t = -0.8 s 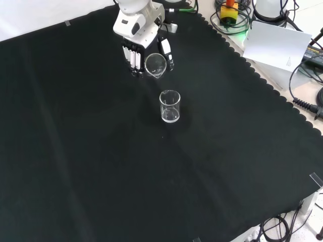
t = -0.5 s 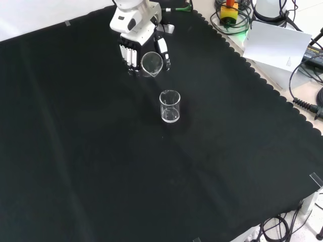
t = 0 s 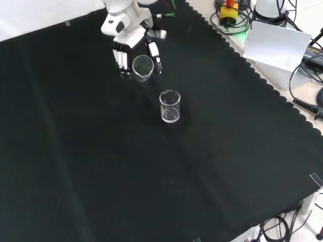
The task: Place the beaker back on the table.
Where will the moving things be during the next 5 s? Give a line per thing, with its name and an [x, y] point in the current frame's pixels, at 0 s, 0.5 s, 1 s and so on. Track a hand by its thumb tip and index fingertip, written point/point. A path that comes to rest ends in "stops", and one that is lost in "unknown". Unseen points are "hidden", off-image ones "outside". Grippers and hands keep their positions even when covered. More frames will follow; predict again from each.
clear glass beaker: [143, 69] [136, 74] [138, 82] [137, 88] [135, 88] [133, 89] [133, 89] [130, 89] stops
five-fingered robot hand: [158, 72]/[129, 77] [152, 76]/[124, 82] [155, 82]/[127, 90] [153, 88]/[126, 96] [151, 89]/[123, 96] [148, 90]/[121, 96] [148, 90]/[121, 96] [144, 91]/[119, 95] [142, 90]/[117, 94] [144, 83]/[115, 87] [145, 74]/[114, 78]

